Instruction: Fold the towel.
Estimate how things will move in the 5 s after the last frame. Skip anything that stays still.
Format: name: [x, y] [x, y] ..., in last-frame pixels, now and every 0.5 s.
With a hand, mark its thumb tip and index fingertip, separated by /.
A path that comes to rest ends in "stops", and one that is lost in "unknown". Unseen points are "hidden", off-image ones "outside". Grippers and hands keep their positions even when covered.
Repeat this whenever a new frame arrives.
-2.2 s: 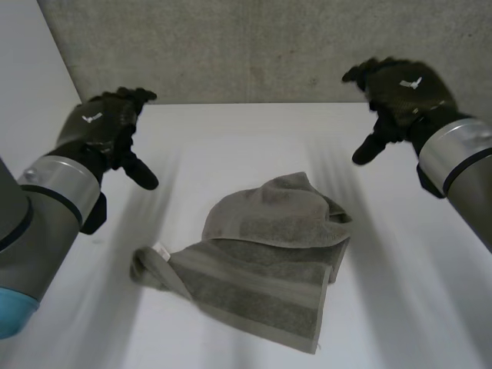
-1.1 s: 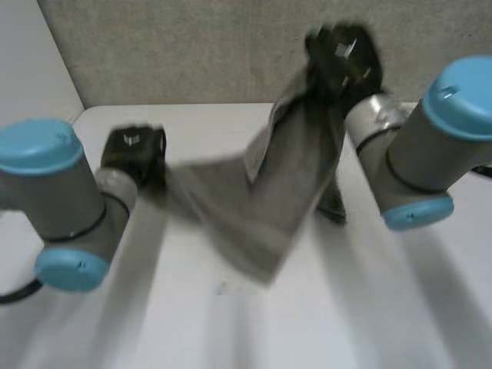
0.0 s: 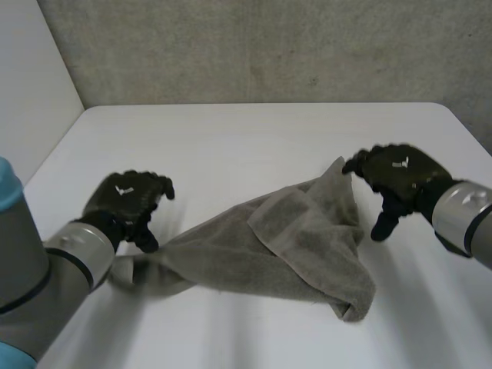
grey towel: [269, 246] [264, 205] [259, 164] [256, 144] [266, 208] [273, 258] [259, 246] [239, 228] [255, 213] [261, 209] [255, 217]
left hand: [152, 248]/[171, 197] [137, 205]/[151, 166] [122, 162]/[131, 136] [112, 137]/[117, 121] [122, 188]/[129, 171] [128, 221]/[136, 203] [112, 171]/[121, 153] [99, 128]/[111, 115] [127, 174]/[138, 158] [141, 207]/[158, 173] [146, 226]/[168, 178]
right hand: [377, 237]/[344, 171] [368, 162]/[343, 113] [360, 87]/[342, 55] [357, 53]/[341, 31] [376, 186]/[338, 140] [377, 273]/[331, 211] [310, 213]/[293, 172] [262, 212]/[253, 195] [301, 241]/[286, 223] [326, 260]/[307, 241] [326, 264]/[308, 245]

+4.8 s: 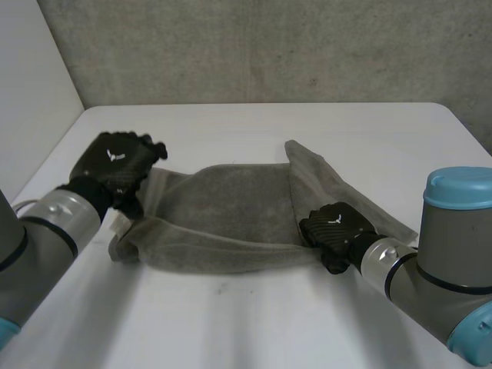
grey towel: [255, 216] [255, 218] [255, 218] [249, 204] [241, 200] [246, 217] [252, 201] [248, 193] [237, 190] [226, 188] [236, 194]
left hand: [138, 215]/[164, 156] [158, 241]/[175, 210] [148, 251]/[163, 224] [135, 216]/[144, 201] [113, 152]/[123, 135] [112, 131]/[121, 112] [125, 154]/[133, 137] [118, 161]/[126, 145] [97, 158]/[104, 141] [75, 154]/[83, 138] [80, 172]/[89, 157]
right hand: [327, 263]/[308, 243] [326, 267]/[308, 248] [325, 268]/[308, 248] [333, 231]/[316, 211] [348, 168]/[332, 147] [352, 168]/[334, 150] [339, 205]/[319, 188] [327, 228]/[308, 206] [315, 243]/[299, 210] [304, 257]/[290, 215] [332, 251]/[315, 213]

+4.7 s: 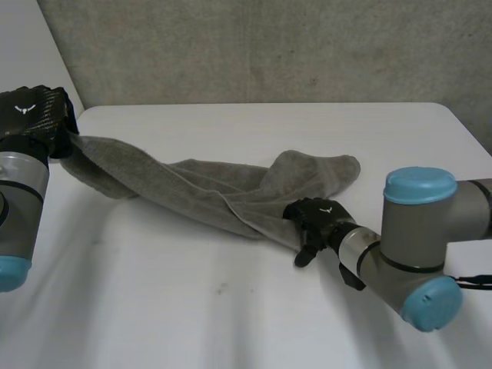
grey towel: [222, 187] [245, 199] [263, 205] [263, 186] [268, 183] [277, 199] [265, 192] [260, 214] [259, 223] [259, 227] [258, 230]
left hand: [67, 152]/[75, 137] [90, 186]/[98, 171] [110, 209]/[119, 194] [119, 190]/[128, 174] [122, 187]/[130, 170] [115, 199]/[124, 182] [100, 199]/[110, 182] [85, 174]/[96, 161] [82, 196]/[94, 182] [83, 230]/[96, 215] [84, 264]/[97, 248]
right hand: [299, 263]/[287, 217] [353, 242]/[333, 211] [394, 224]/[368, 206] [381, 215]/[357, 200] [380, 223]/[357, 197] [406, 258]/[391, 212] [443, 197]/[436, 176] [452, 165]/[442, 150] [449, 197]/[436, 182] [445, 241]/[429, 227] [440, 285]/[423, 272]

